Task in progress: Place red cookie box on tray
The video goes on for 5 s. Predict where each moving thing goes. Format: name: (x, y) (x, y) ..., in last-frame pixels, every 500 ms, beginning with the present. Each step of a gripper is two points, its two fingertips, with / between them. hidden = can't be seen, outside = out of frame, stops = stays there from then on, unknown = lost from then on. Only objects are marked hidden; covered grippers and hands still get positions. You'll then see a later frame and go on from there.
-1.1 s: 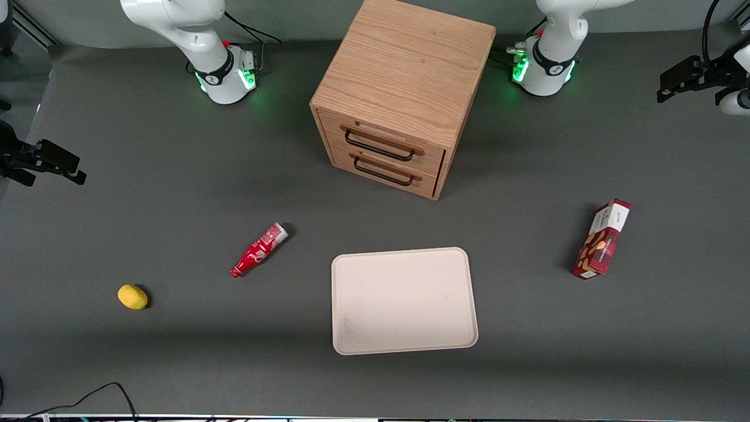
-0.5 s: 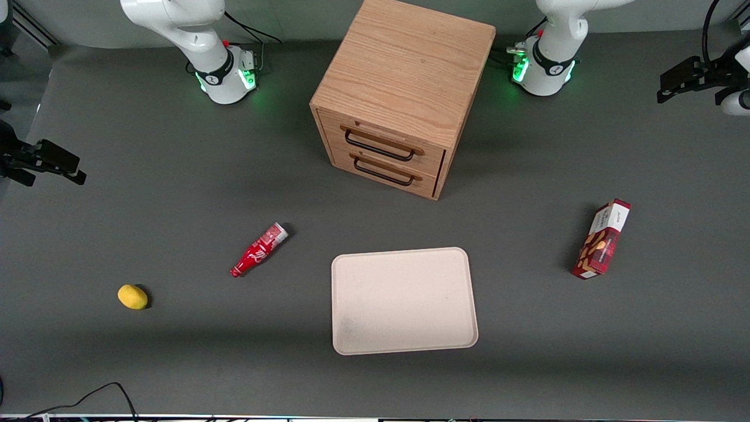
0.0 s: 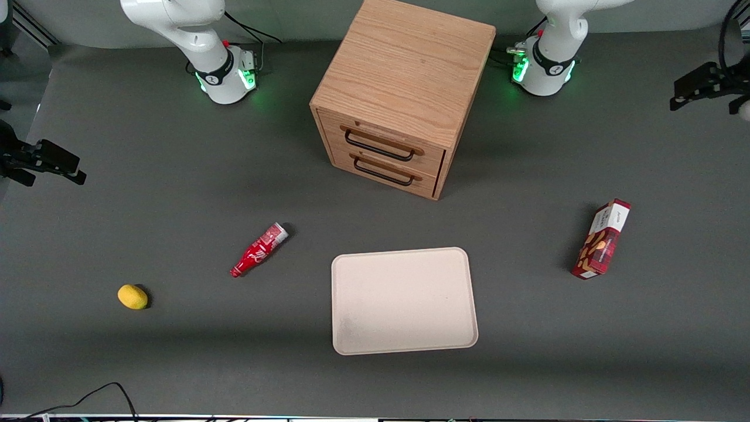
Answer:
red cookie box: (601, 239) (601, 239) (601, 239) (601, 239) (601, 239) (601, 239) (626, 233) (671, 198) (598, 205) (525, 246) (482, 282)
gripper: (674, 107)/(729, 111) (670, 163)/(713, 179) (624, 205)/(657, 222) (599, 218)/(628, 232) (600, 227)/(612, 232) (601, 228)/(611, 232) (624, 221)/(634, 226) (668, 183)/(682, 186) (590, 176)/(604, 175) (509, 236)/(521, 234) (470, 275)/(481, 273)

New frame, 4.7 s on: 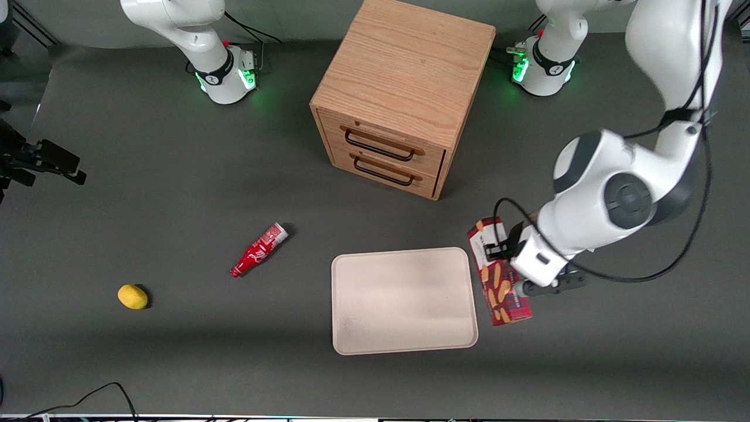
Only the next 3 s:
red cookie box: (499, 271) (467, 291) (464, 290) stops
gripper: (488, 258)/(499, 257) (458, 279)/(468, 277) (454, 278)/(465, 277) (446, 279)/(479, 276) (471, 264)/(508, 255) (556, 202)/(602, 190) (655, 139)/(708, 134)

